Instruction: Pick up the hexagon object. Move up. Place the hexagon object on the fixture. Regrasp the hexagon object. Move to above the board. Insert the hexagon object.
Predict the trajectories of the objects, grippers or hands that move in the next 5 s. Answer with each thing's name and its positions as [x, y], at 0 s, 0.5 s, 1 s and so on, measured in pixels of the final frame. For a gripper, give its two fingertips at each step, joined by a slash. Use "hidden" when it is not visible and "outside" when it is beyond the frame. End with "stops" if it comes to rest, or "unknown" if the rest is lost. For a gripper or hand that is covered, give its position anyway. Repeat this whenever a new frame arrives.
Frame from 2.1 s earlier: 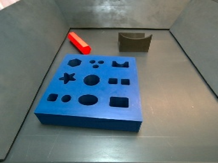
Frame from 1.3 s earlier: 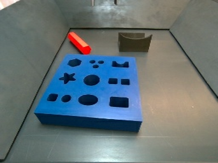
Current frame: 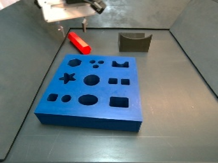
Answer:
red hexagonal peg: [79, 43] [79, 43] [77, 43] [77, 44] [77, 44] [76, 42] [75, 34] [74, 25] [72, 12] [69, 1] [66, 0]
gripper: [84, 33]/[66, 37] [86, 37]/[68, 40] [80, 42]/[70, 44] [79, 43]/[71, 44] [78, 43]/[70, 44] [78, 41]/[70, 42] [76, 32]/[68, 34] [76, 24]/[67, 25] [74, 12]/[65, 13] outside/[62, 1] outside

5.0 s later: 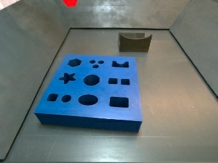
red hexagonal peg: [66, 0] [77, 0] [93, 0] hidden hidden [129, 0] [135, 0] [138, 7] [138, 22] [137, 31] [137, 33]
gripper: outside outside outside outside [122, 1]/[112, 1] [132, 2]/[122, 2] [140, 2]/[130, 2] [140, 18]/[130, 18] [139, 34]/[130, 35] [145, 36]/[126, 36] [149, 19]/[128, 19]

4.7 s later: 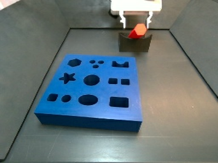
gripper: [147, 30]/[127, 30] [150, 15]/[128, 15] [158, 0]/outside outside outside outside outside outside outside outside [151, 17]/[128, 17]

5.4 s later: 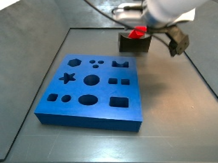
red hexagonal peg: [137, 33] [139, 25] [144, 9] [145, 4] [140, 0] [118, 0] [105, 0] [104, 0] [103, 3] [100, 7] [93, 7]
gripper: [149, 30]/[127, 30] [146, 27]/[136, 27] [151, 9]/[141, 7] outside outside outside outside outside outside outside outside

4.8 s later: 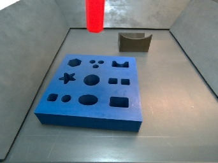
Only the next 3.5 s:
red hexagonal peg: [95, 5] [89, 10] [84, 18] [77, 27] [71, 37] [70, 42] [73, 46] [76, 49]
gripper: outside outside [92, 1]/outside [86, 13]/[72, 11] [76, 26]/[64, 22] [80, 35]/[69, 31] [83, 43]/[73, 39] [82, 43]/[72, 40]

